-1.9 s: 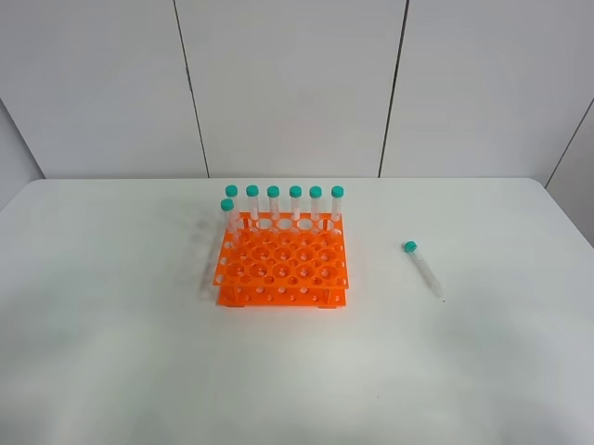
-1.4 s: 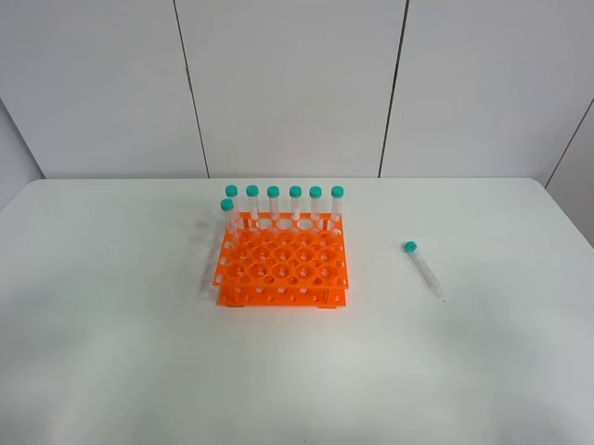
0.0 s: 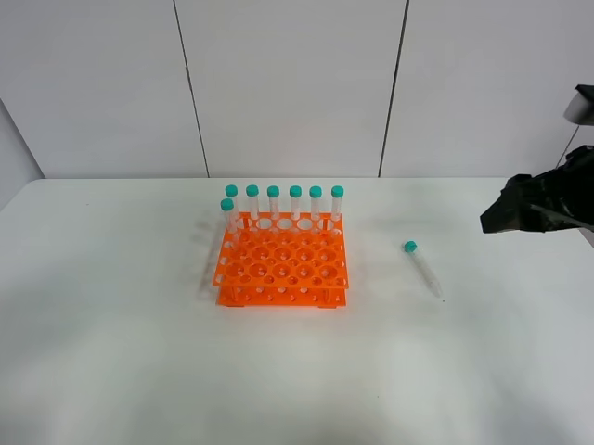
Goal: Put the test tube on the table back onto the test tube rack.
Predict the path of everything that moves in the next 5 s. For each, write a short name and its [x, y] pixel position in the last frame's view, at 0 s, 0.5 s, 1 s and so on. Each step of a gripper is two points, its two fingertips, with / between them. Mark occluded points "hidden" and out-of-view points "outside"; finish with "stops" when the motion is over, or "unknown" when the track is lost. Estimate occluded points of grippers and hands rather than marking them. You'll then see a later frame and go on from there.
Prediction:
clear test tube with teal cap: [424, 269] [424, 269] [424, 269] [424, 269] [424, 269] [424, 269] [424, 269] [428, 265] [443, 213] [466, 95] [416, 51]
right gripper: [482, 225]/[506, 200] [441, 262]/[461, 243] [423, 300]/[466, 290] [415, 274]/[458, 267] [420, 283]/[462, 276] [421, 288]/[457, 281] [422, 291]/[450, 286] [431, 287]/[443, 286] [446, 237]/[459, 235] [462, 123]/[474, 116] [408, 86]/[422, 78]

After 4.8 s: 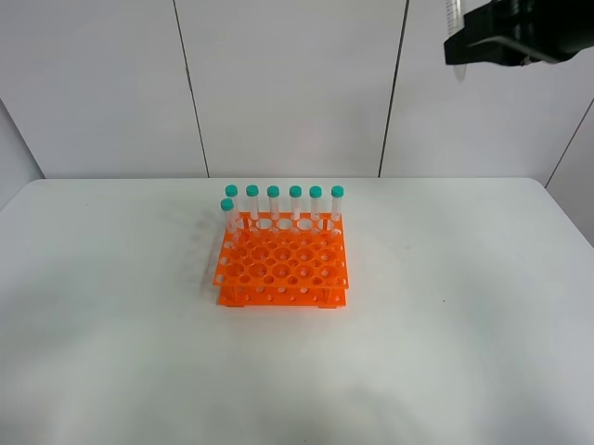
clear test tube with teal cap: [456, 24] [332, 107] [328, 179] [364, 198] [368, 204] [366, 211] [365, 217] stops
left gripper: outside outside outside outside outside outside outside [168, 206]/[129, 151] [268, 199]/[231, 155] [373, 215]/[322, 162] [400, 187]/[344, 137]
right gripper: [446, 54]/[459, 46] [328, 154]/[343, 144] [321, 220]/[341, 208] [353, 241]/[374, 229] [358, 248]/[378, 235] [357, 254]/[377, 242] [357, 260]/[376, 247] stops

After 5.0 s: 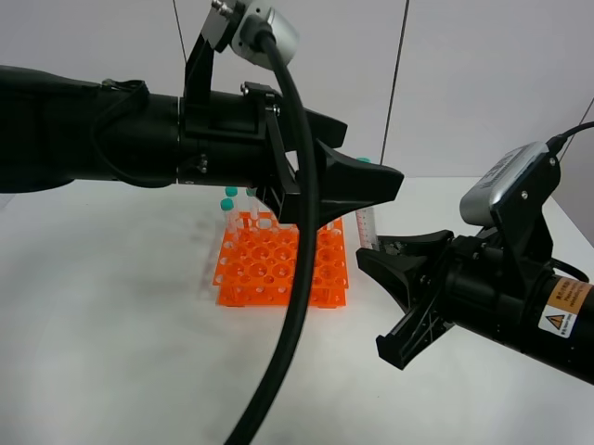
clear test tube with teal cap: [365, 217] [365, 217] [365, 216] [364, 214] [365, 210] [367, 205] [367, 204] [357, 201] [329, 190] [319, 184] [323, 187]
left gripper: [401, 184]/[345, 134] [404, 179]/[349, 136] [406, 174]/[353, 138] [416, 174]/[365, 145] [408, 171]/[369, 149] [394, 163]/[382, 157] [394, 163]/[382, 157] [384, 163]/[372, 156] [356, 159]/[344, 150] [347, 154]/[334, 145] [350, 156]/[338, 148]
right gripper: [357, 260]/[376, 247] [357, 260]/[376, 247] [357, 260]/[376, 247] [356, 257]/[375, 245] [356, 253]/[376, 241] [357, 246]/[378, 234] [355, 247]/[379, 233] [340, 268]/[396, 223] [367, 271]/[421, 230] [421, 245]/[468, 221] [475, 244]/[492, 221]

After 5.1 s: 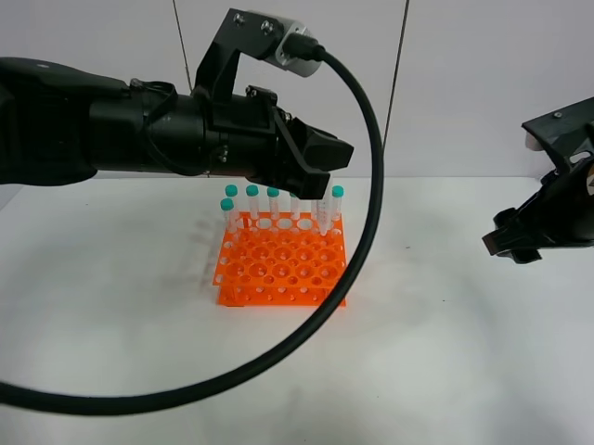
right gripper: [484, 244]/[496, 221] [495, 237]/[508, 211] [507, 230]/[521, 202] [520, 227]/[531, 200] [529, 218]/[544, 192] [559, 222]/[588, 200] outside outside outside outside outside

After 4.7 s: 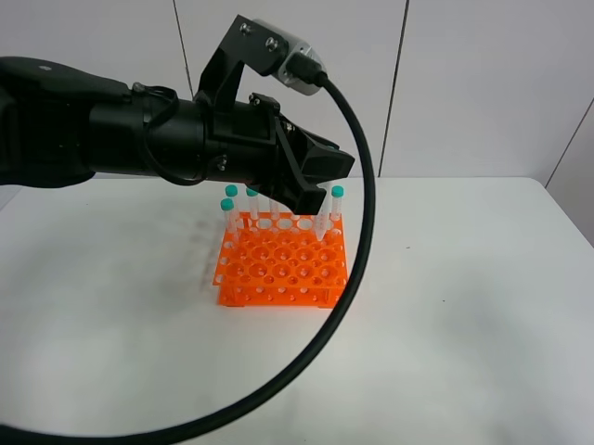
clear test tube with teal cap: [325, 195] [324, 194] [300, 181] [276, 168] [252, 156] [257, 163] [252, 178] [250, 194] [251, 204] [253, 213] [252, 218]
left gripper: [352, 167]/[340, 156] [351, 166]/[339, 155] [325, 151]/[313, 143] [300, 136]/[288, 131] [274, 124]/[263, 121] [277, 131]/[264, 129] [267, 149]/[255, 146] [263, 166]/[251, 164] [265, 177]/[253, 174] [266, 188]/[254, 185] [265, 194]/[253, 191]

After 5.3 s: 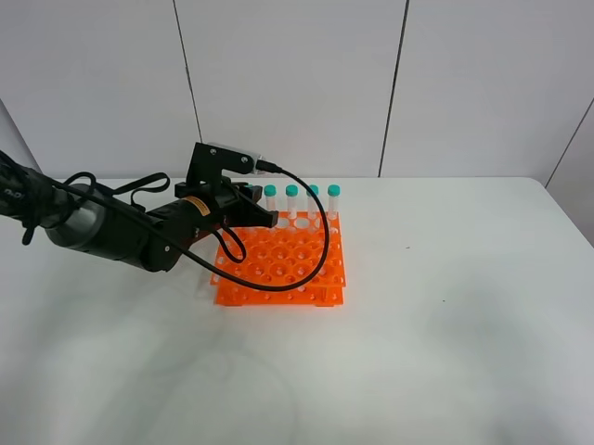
left gripper: [262, 193]/[251, 190] [260, 194]/[249, 191] [261, 198]/[250, 196] [262, 203]/[250, 200] [264, 205]/[250, 202] [266, 205]/[249, 202] [268, 205]/[245, 202] [268, 193]/[241, 190] [230, 169]/[204, 165] [148, 157]/[122, 153] [100, 161]/[74, 158]

